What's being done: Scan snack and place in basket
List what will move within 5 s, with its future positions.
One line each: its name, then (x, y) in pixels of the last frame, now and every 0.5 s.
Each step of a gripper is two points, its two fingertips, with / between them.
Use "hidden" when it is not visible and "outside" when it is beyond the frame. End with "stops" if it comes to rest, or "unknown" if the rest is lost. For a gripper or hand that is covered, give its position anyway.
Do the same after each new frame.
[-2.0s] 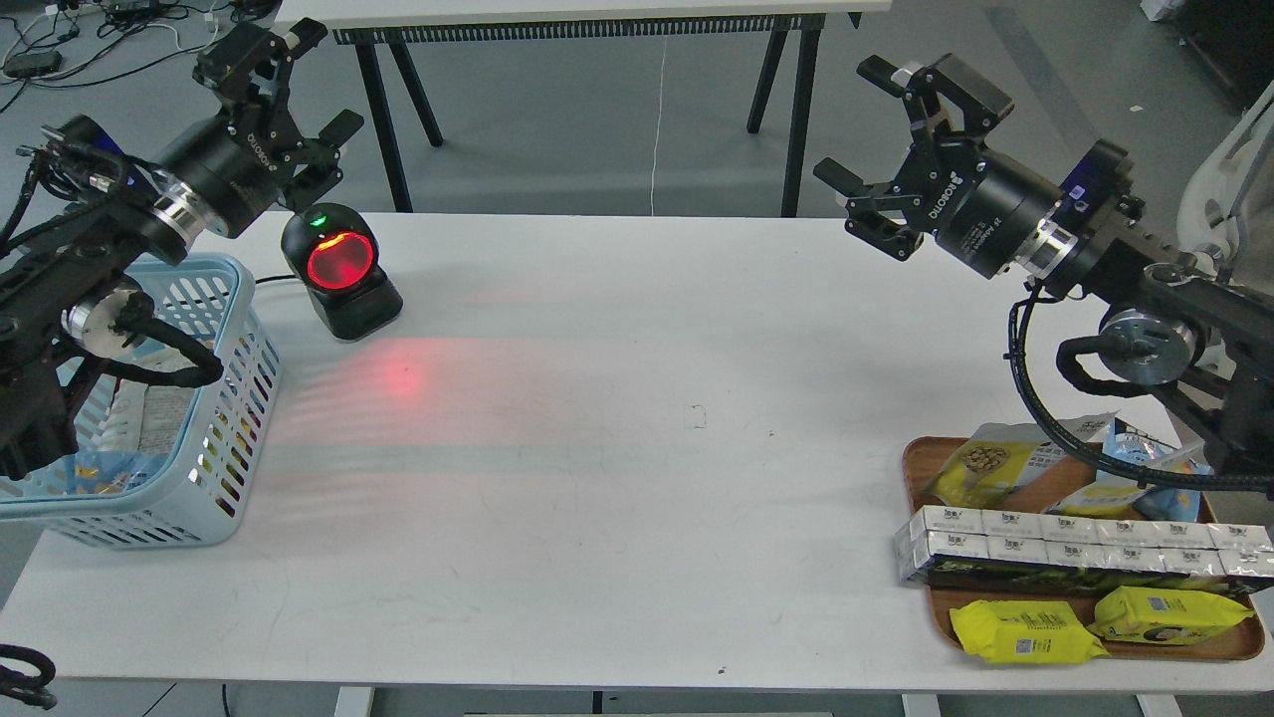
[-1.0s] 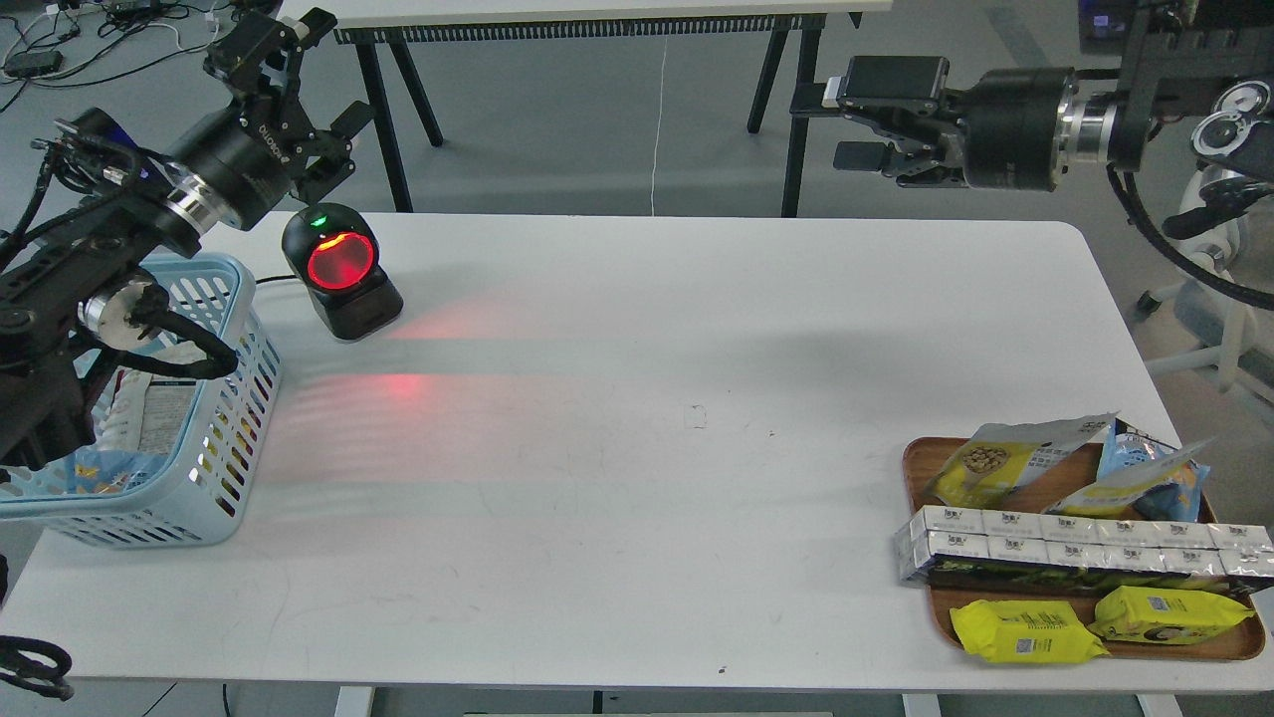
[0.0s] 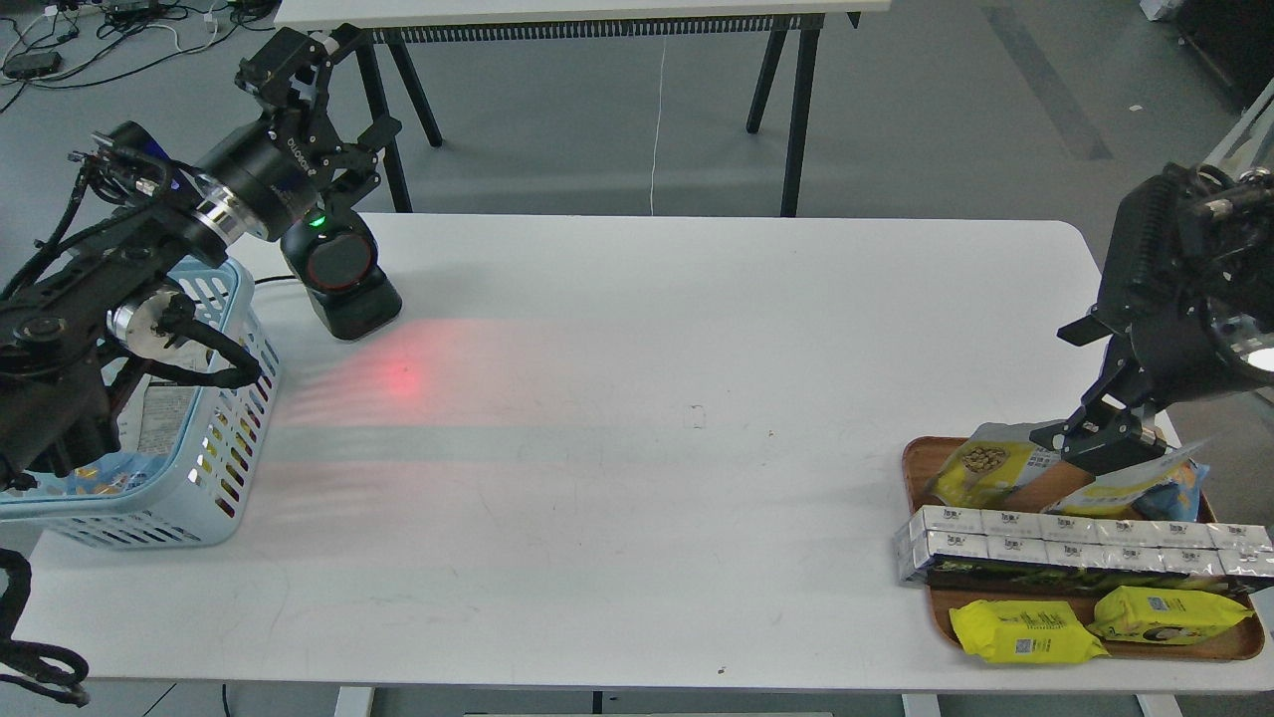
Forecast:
yellow and white snack pouch: (1011, 462) (1011, 462) (1011, 462) (995, 461) (885, 422) (774, 383) (655, 408) (598, 469) stops
robot's left gripper: (373, 51)/(403, 132) (386, 60)/(414, 141) (386, 60)/(414, 141) (387, 64)/(415, 144) (388, 67)/(416, 148) (380, 67)/(409, 147) (377, 68)/(405, 148) (376, 69)/(405, 149) (386, 63)/(414, 143) outside/(384, 54) outside
robot's right gripper: (1031, 427)/(1058, 332) (1058, 464)/(1082, 378) (1017, 458)/(1030, 413) (1013, 450)/(1014, 446) (994, 416)/(995, 416) (854, 317)/(854, 316) (671, 381)/(671, 381) (602, 460)/(598, 410) (549, 447)/(554, 349) (566, 15)/(631, 28) outside

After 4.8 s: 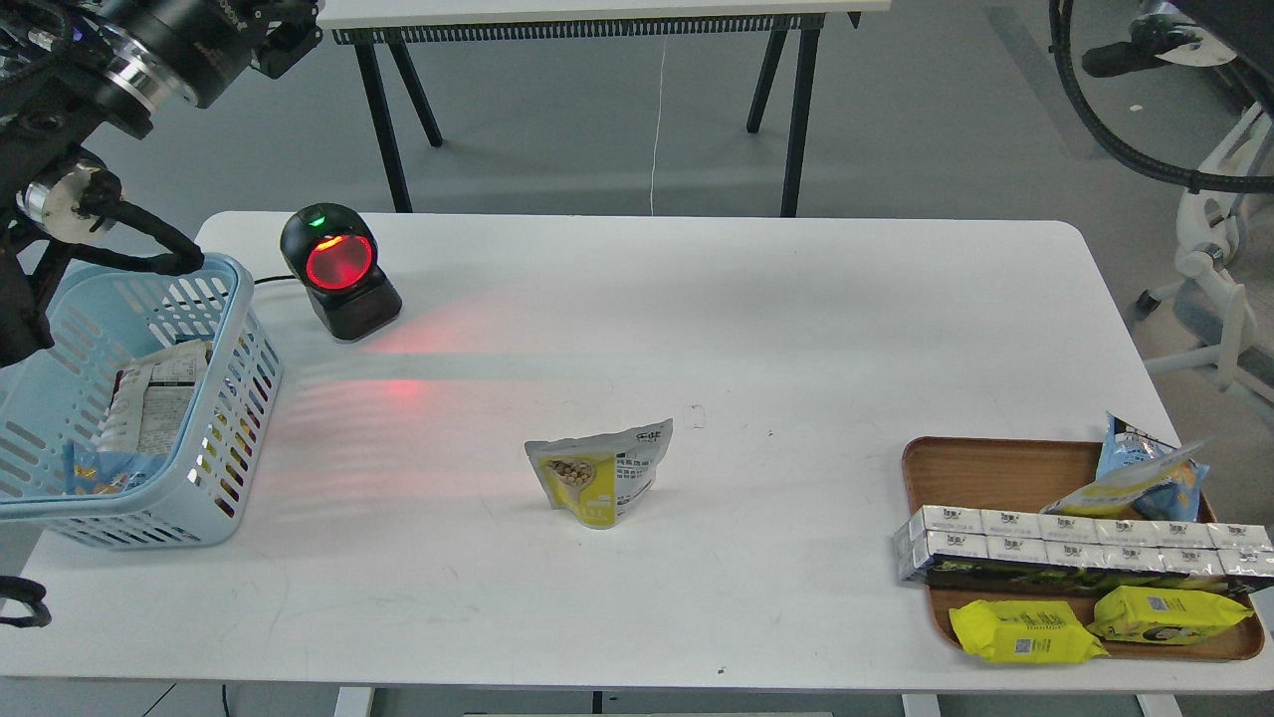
yellow and white snack pouch: (599, 470) (599, 470) (599, 470) (599, 470) (599, 470) (594, 461) (568, 410) (541, 360) (425, 266) (271, 208) (114, 154)
robot's left gripper: outside outside/(526, 9) (715, 31)/(640, 20) (686, 326)/(641, 253) (649, 448)/(617, 376) (648, 481)/(630, 438) (619, 459)/(619, 459) (580, 368)/(580, 368) (463, 241)/(463, 241) (351, 201)/(351, 201) (124, 118)/(124, 118)
robot's right gripper: outside outside outside/(1036, 28) outside/(1053, 24) outside/(1069, 25) outside/(1071, 26) outside/(1080, 32) outside/(1083, 33) outside/(1094, 17) stops

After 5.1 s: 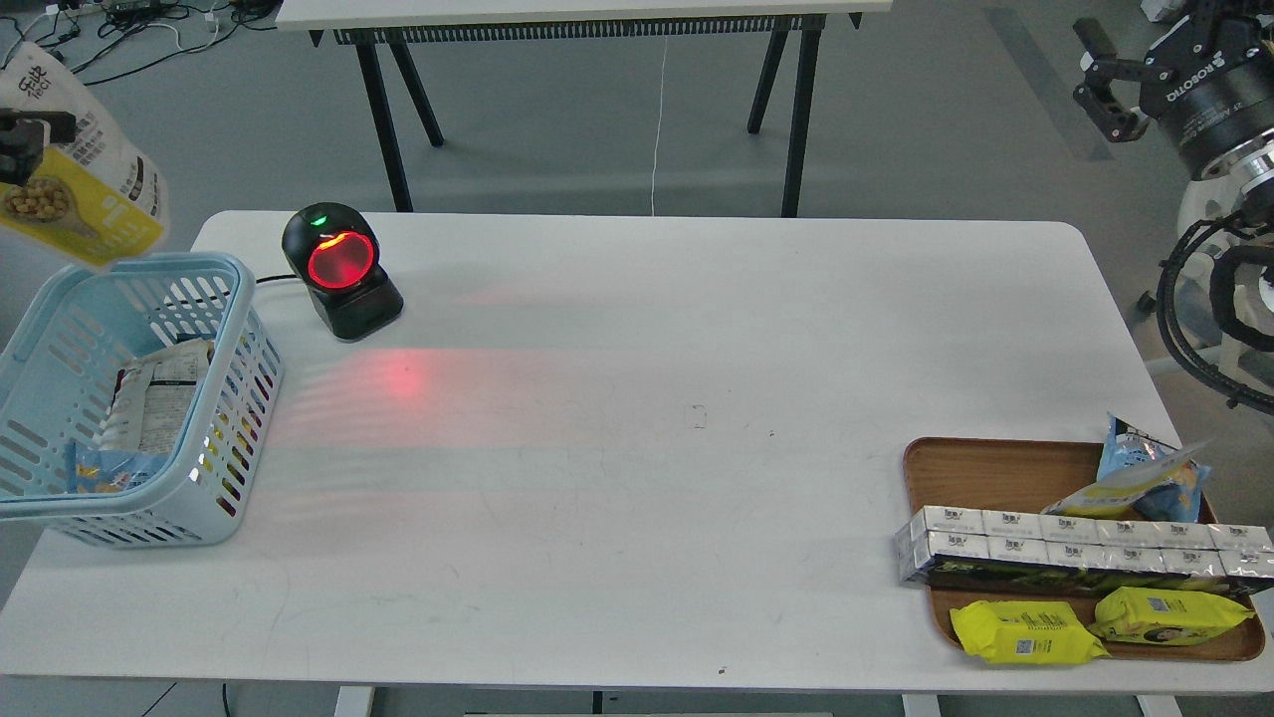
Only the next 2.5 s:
yellow and white snack pouch: (66, 165) (66, 288) (116, 347) (154, 368) stops
robot's left gripper: (76, 130)/(76, 130) (63, 253)/(63, 253) (133, 312)/(110, 303) (166, 108)/(92, 105) outside outside/(440, 19)
robot's right gripper: outside/(1086, 15) outside/(1085, 11) outside/(1087, 8) outside/(1084, 6) outside outside/(964, 48)

